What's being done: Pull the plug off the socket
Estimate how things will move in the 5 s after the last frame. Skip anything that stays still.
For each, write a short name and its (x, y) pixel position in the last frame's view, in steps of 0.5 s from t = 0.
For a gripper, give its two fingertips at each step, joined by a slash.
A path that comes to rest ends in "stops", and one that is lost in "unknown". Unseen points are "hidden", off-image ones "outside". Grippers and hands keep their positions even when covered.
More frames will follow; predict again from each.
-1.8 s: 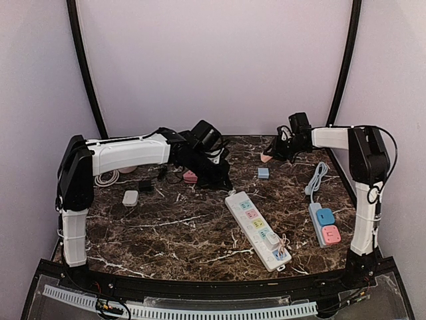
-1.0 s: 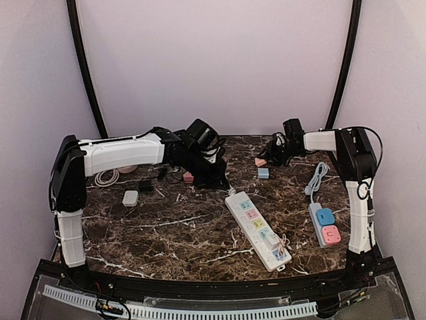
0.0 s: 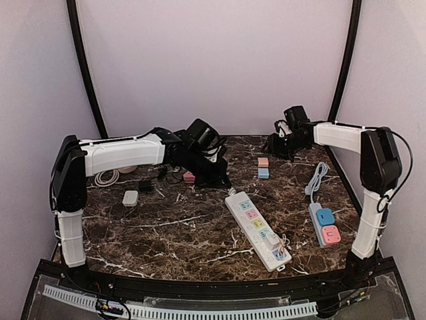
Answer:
white power strip with coloured sockets: (257, 230) (257, 230) (257, 230) (257, 230) (254, 225) (245, 213) (236, 201) (233, 198) stops
white charger with pink cable: (273, 241) (273, 241) (273, 241) (273, 241) (269, 236) (258, 221) (246, 207) (242, 204) (241, 203) (241, 204) (241, 200)
robot's left gripper: (230, 187)/(231, 187) (232, 192)/(233, 192) (233, 198)/(234, 198) (234, 198)/(235, 198) (235, 197)/(235, 197) (233, 196)/(234, 196) (233, 189)/(234, 189) (232, 197)/(233, 197) stops
robot's right gripper: (261, 151)/(272, 155) (259, 176)/(270, 177) (259, 214)/(272, 210) (267, 240)/(280, 233) (269, 241)/(275, 239) (252, 223)/(258, 220) (238, 206)/(244, 204) stops

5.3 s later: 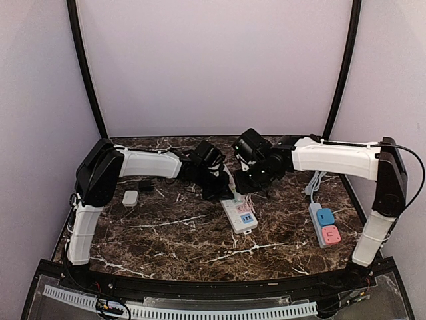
white charger with pink cable: (240, 195) (263, 176) (283, 161) (285, 158) (285, 160) (288, 160) stops
grey-blue power strip: (321, 225) (321, 225) (321, 225) (321, 225) (321, 225) (321, 225) (321, 225) (321, 225) (321, 225) (316, 226) (306, 229)
blue square plug adapter: (325, 217) (325, 217) (325, 217) (325, 217) (325, 217) (325, 217) (325, 217) (325, 217) (325, 217) (319, 218) (306, 221)
robot's left gripper: (231, 199)/(231, 199) (231, 198)/(232, 198) (230, 189)/(231, 188) (220, 182)/(221, 181) (218, 184)/(219, 184) (217, 185)/(219, 185) (218, 184)/(219, 184) (221, 183)/(222, 182) (224, 183)/(225, 182) stops
robot's right gripper: (237, 190)/(244, 188) (255, 175)/(261, 175) (286, 151)/(291, 153) (283, 152)/(287, 155) (284, 155)/(288, 158) (286, 153)/(296, 159) (293, 148)/(307, 154) (302, 161)/(320, 168) (308, 190)/(329, 201) (304, 202)/(325, 212) (266, 202)/(289, 209)

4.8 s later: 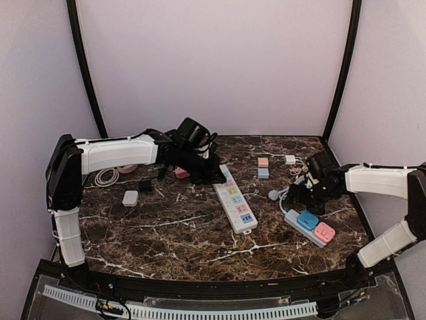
grey-blue power strip: (307, 229) (304, 230) (304, 231) (301, 236) (292, 245) (288, 244) (284, 240) (274, 225) (261, 211) (261, 212) (260, 215)
blue square plug adapter: (308, 220) (305, 222) (304, 223) (302, 227) (295, 236) (291, 235) (288, 230) (281, 215) (266, 202) (265, 202) (263, 206)
pink square plug adapter: (324, 232) (323, 231) (322, 233) (319, 240) (308, 254) (303, 253) (298, 250) (283, 238) (267, 222) (267, 222) (267, 226)
robot's left gripper: (225, 182)/(226, 181) (225, 182)/(225, 181) (225, 182)/(226, 181) (226, 181)/(227, 180) (227, 181)/(227, 180) (226, 181)/(227, 180) (226, 181)/(227, 180) (228, 180)/(229, 180) (243, 184)/(243, 184) (255, 191)/(255, 191) (255, 198)/(255, 198)
robot's right gripper: (284, 202)/(306, 211) (276, 201)/(299, 209) (302, 211)/(325, 224) (302, 214)/(322, 230) (279, 228)/(301, 240) (282, 234)/(297, 239) (284, 232)/(288, 233) (277, 211)/(281, 212) (261, 200)/(265, 200) (261, 201)/(264, 201) (260, 205)/(264, 206)

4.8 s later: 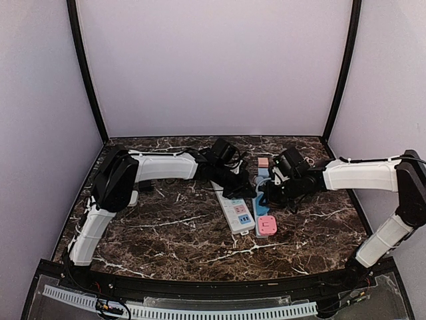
blue square plug adapter: (264, 205) (263, 206) (263, 207) (263, 206) (264, 204) (266, 193) (285, 185) (301, 192) (315, 199) (308, 200) (301, 200)
robot's right gripper: (260, 204)/(263, 205) (259, 206)/(263, 207) (259, 205)/(262, 206) (261, 204)/(264, 205) (262, 202)/(265, 204) (262, 193)/(265, 195) (288, 183)/(290, 185) (309, 192)/(312, 194) (313, 197)/(316, 199) (306, 194)/(315, 198) (301, 194)/(310, 198)

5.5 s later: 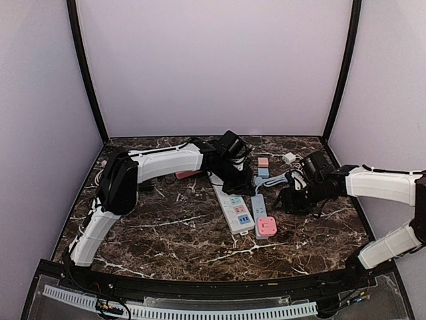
white power strip with coloured sockets: (230, 198) (230, 198) (230, 198) (230, 198) (230, 198) (229, 198) (228, 199) (225, 199) (223, 200) (218, 200) (217, 201)
grey-blue power strip: (260, 216) (260, 216) (260, 216) (260, 216) (260, 216) (259, 216) (258, 216) (255, 215) (252, 215) (246, 213) (244, 212)
pink square plug adapter: (267, 226) (267, 226) (266, 225) (266, 225) (266, 224) (265, 224) (265, 222) (266, 219) (267, 215) (270, 206) (275, 199)
robot's left gripper: (254, 195)/(255, 195) (261, 201)/(261, 200) (260, 203)/(260, 203) (257, 207)/(258, 207) (257, 208)/(258, 208) (256, 208)/(257, 208) (259, 210)/(259, 210) (262, 214)/(263, 214) (262, 215)/(263, 215) (258, 219)/(259, 219) (259, 207)/(261, 207)
robot's right gripper: (272, 208)/(285, 211) (261, 224)/(273, 226) (262, 227)/(272, 229) (263, 220)/(270, 222) (262, 225)/(265, 226) (259, 224)/(262, 226) (261, 224)/(264, 226) (262, 223)/(265, 225) (264, 221)/(267, 223) (266, 206)/(268, 208) (277, 196)/(279, 198)

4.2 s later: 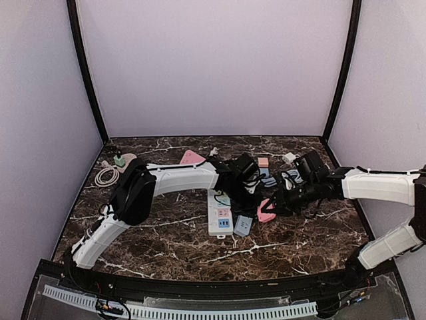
pink square plug adapter: (267, 210) (272, 203) (276, 198) (271, 204) (274, 208) stops
robot's left gripper: (260, 218)/(260, 218) (258, 216)/(259, 216) (261, 192)/(262, 191) (240, 183)/(242, 182) (230, 183)/(232, 183) (208, 176)/(210, 175) (151, 159)/(154, 159) (118, 154)/(124, 151) (112, 164)/(120, 158) (115, 162)/(125, 154) (115, 162)/(122, 157)
robot's right gripper: (263, 211)/(265, 212) (272, 201)/(275, 202) (270, 198)/(273, 199) (268, 205)/(271, 206) (271, 208)/(275, 210) (273, 203)/(286, 208) (269, 192)/(287, 197) (259, 188)/(277, 192) stops

